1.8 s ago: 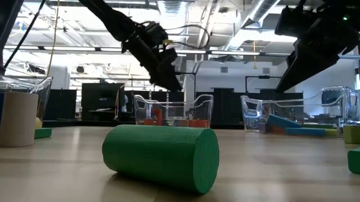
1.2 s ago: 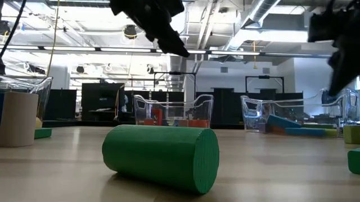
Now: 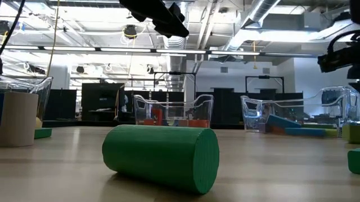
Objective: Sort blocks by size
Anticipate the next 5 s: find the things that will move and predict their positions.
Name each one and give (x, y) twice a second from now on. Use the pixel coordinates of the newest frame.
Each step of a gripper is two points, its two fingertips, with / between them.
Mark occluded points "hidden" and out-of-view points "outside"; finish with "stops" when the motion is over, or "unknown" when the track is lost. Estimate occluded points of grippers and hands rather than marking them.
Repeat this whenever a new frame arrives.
red arch block: hidden (359, 129) (359, 130) (358, 130) (327, 127) (292, 128) (274, 129) (271, 131) stops
lime green arch block: (356, 135) (354, 135) (354, 136) (353, 136) (345, 137) (337, 139) stops
robot's left gripper: (184, 33)/(170, 21) (179, 33)/(162, 19) (171, 41)/(152, 28) (150, 55)/(132, 45) (123, 21)/(108, 7) (109, 5)/outside (97, 16)/(76, 1) (88, 9)/outside (83, 14)/outside (85, 27)/(61, 13) (76, 31)/(53, 20)
robot's right gripper: outside outside outside outside (336, 136)/(334, 136) (285, 133)/(286, 133) (267, 129)/(267, 127) (245, 99)/(245, 102) (172, 80)/(171, 88) (71, 87)/(89, 92) (22, 84)/(53, 93)

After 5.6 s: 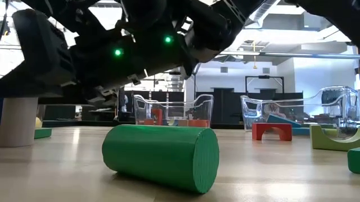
beige wooden cylinder: (18, 120) (36, 120) (54, 103) (92, 38) hidden hidden hidden hidden hidden hidden (40, 8)
blue cylinder: (0, 118) (6, 119) stops
robot's left gripper: (74, 29)/(51, 17) (73, 26)/(49, 14) (74, 27)/(51, 14) (91, 4)/outside outside outside outside outside outside outside (64, 16)/(51, 8)
robot's right gripper: outside/(32, 99) (16, 108)/(44, 112) (37, 100)/(55, 102) (90, 10)/(101, 18) outside outside outside outside outside outside outside

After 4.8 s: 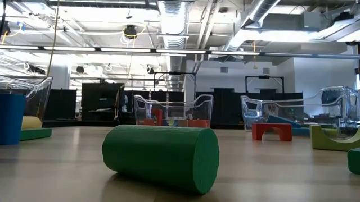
beige wooden cylinder: hidden (25, 11) (2, 15) hidden hidden hidden hidden hidden hidden hidden hidden
robot's left gripper: outside (17, 33)/outside outside outside outside (11, 61)/outside (41, 63)/(20, 55) (54, 63)/(31, 56) (43, 66)/(18, 58) (33, 89)/(6, 81) (23, 97)/outside
robot's right gripper: outside outside/(182, 1) (204, 18)/(204, 20) (211, 18)/(210, 19) (211, 18)/(210, 19) (210, 15)/(210, 18) (210, 13)/(210, 16) (215, 30)/(213, 32) (182, 61)/(187, 66) (176, 78)/(183, 81) (208, 97)/(209, 96)

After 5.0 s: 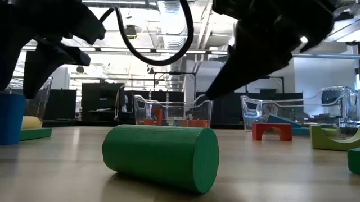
blue cylinder: (8, 119) (26, 115) (44, 111) (80, 119) (120, 128) (127, 131) (126, 131) stops
yellow cylinder: (21, 125) (20, 125) (19, 125) (19, 125) (19, 125) (19, 125) (19, 125) (19, 125) (19, 125) (12, 125) (9, 126)
clear plastic bin: (20, 104) (19, 104) (19, 104) (19, 104) (19, 104) (19, 104) (19, 104) (19, 104) (19, 104) (13, 105) (10, 105)
robot's left gripper: (23, 97)/outside (15, 107)/outside (38, 111)/(19, 108) (104, 107)/(92, 105) (119, 106)/(104, 105) (61, 106)/(39, 104) (55, 116)/(33, 115) (59, 125)/(37, 127) (91, 119)/(74, 122) (62, 120)/(41, 123) (58, 129)/(36, 133)
robot's right gripper: (208, 97)/(209, 96) (226, 102)/(221, 99) (233, 101)/(226, 98) (233, 100)/(226, 98) (233, 100)/(226, 97) (232, 100)/(225, 97) (231, 100)/(224, 97) (233, 100)/(226, 97) stops

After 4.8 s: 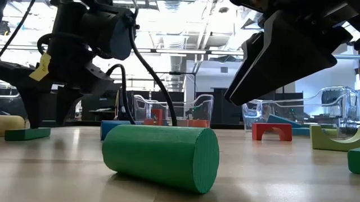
flat green rectangular block: (28, 134) (50, 135) (94, 135) (93, 135) (91, 135) (90, 135) (88, 134) (89, 133) (91, 133) (97, 128) (108, 117)
robot's left gripper: (54, 126)/(30, 130) (79, 127)/(60, 132) (115, 112)/(100, 116) (102, 115)/(93, 114) (98, 125)/(94, 125) (101, 130)/(92, 132) (108, 126)/(92, 129) (98, 122)/(92, 123) (92, 137)/(89, 139) (86, 138)/(82, 139) (106, 121)/(102, 121)
robot's right gripper: (235, 100)/(226, 97) (233, 101)/(225, 97) (234, 100)/(226, 97) (235, 102)/(227, 98) (243, 101)/(232, 98) (242, 103)/(231, 98) (243, 103)/(232, 99) (243, 107)/(233, 101) (247, 106)/(235, 101) (246, 106)/(235, 101) (249, 91)/(239, 86)

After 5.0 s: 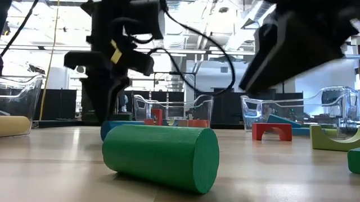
flat green rectangular block: (108, 117) (128, 75) (143, 14) (150, 2) (158, 5) (158, 4) (159, 12) (160, 18) (158, 20) (156, 21) (155, 21)
robot's left gripper: (106, 121)/(102, 121) (127, 80)/(124, 79) (147, 9)/(144, 5) (158, 5)/(154, 1) (164, 4)/outside (166, 3)/outside (167, 15)/(157, 7) (167, 20)/(157, 12) (165, 24)/(155, 16) (162, 23)/(152, 15) (164, 24)/(151, 13)
robot's right gripper: (249, 91)/(239, 86) (270, 14)/(262, 18) outside (274, 1)/(269, 1) outside outside outside outside outside outside outside

